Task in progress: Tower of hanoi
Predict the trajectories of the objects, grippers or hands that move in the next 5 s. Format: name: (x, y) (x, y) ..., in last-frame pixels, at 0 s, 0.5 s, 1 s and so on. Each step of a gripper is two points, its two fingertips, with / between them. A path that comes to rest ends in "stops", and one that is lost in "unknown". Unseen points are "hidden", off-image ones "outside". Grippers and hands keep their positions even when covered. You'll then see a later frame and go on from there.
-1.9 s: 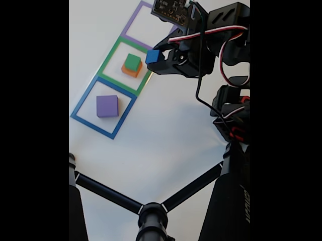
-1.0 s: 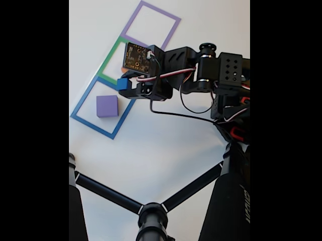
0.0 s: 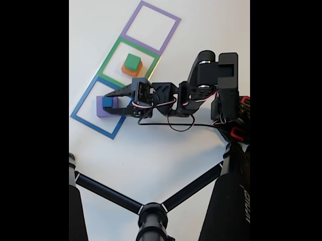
black robot gripper: (105, 96)/(104, 109) (105, 94)/(104, 112) (105, 93)/(103, 116) (113, 73)/(112, 81) (164, 44)/(162, 52) (174, 35)/(165, 50) (159, 36)/(144, 61) (143, 40)/(129, 65) (138, 45)/(125, 70) (138, 49)/(125, 73) (135, 50)/(123, 72)

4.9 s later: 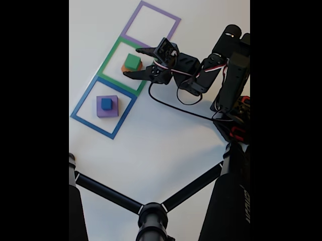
green cube: (132, 63) (132, 63) (133, 62) (126, 48) (156, 27) (178, 7) (177, 5) (170, 12) (162, 19) (155, 26) (155, 27)
black robot gripper: (136, 50)/(123, 73) (134, 54)/(125, 69) (134, 54)/(126, 68) (128, 40)/(119, 55) (161, 16)/(148, 33) (183, 0)/(169, 15) (183, 0)/(169, 10) (175, 7)/(162, 16) (168, 13)/(155, 22) (160, 20)/(148, 29) (160, 21)/(145, 32)

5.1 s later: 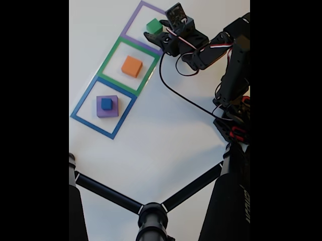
black robot gripper: (159, 21)/(144, 33) (166, 19)/(160, 24) (161, 33)/(158, 39) (157, 48)/(155, 55) (157, 64)/(156, 73) (125, 85)/(124, 95) (121, 89)/(120, 120) (111, 88)/(110, 122) (106, 89)/(104, 120) (104, 94)/(102, 119) (104, 96)/(103, 109)

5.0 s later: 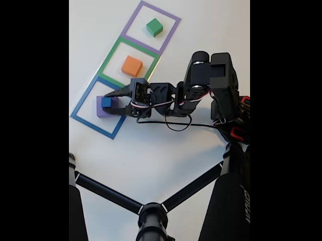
small blue cube: (107, 103) (106, 102) (120, 68) (175, 21) (173, 19) (172, 17) (170, 15) (159, 17) (155, 21) stops
black robot gripper: (104, 96)/(103, 109) (103, 95)/(102, 108) (119, 61)/(114, 74) (179, 12)/(167, 28) (177, 11)/(166, 25) (176, 11)/(164, 22) (175, 10)/(163, 19) (164, 11)/(152, 19) (159, 16)/(149, 23) (158, 17)/(148, 24) (160, 16)/(147, 26)

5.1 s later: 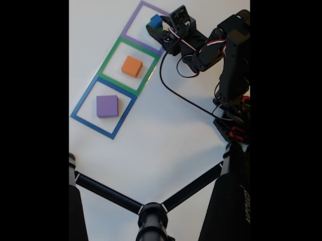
black robot gripper: (160, 16)/(146, 26) (160, 10)/(141, 25) (170, 11)/(156, 22) (188, 19)/(184, 25) (190, 32)/(187, 40) (137, 38)/(123, 69) (133, 44)/(120, 76) (134, 49)/(121, 81) (137, 51)/(123, 81) (138, 52)/(125, 78) (137, 54)/(125, 76)

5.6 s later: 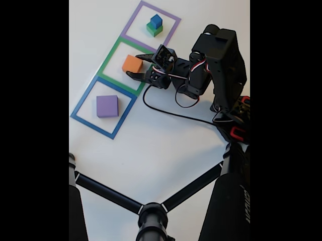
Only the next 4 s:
orange cube: (132, 65) (135, 58) (138, 52) (172, 55) (194, 66) (150, 80) (112, 93) (106, 100) (106, 103)
black robot gripper: (136, 56)/(126, 73) (139, 48)/(128, 66) (142, 40)/(131, 60) (174, 40)/(165, 67) (194, 48)/(188, 80) (149, 65)/(145, 92) (111, 81)/(107, 103) (105, 89)/(102, 110) (104, 92)/(102, 113)

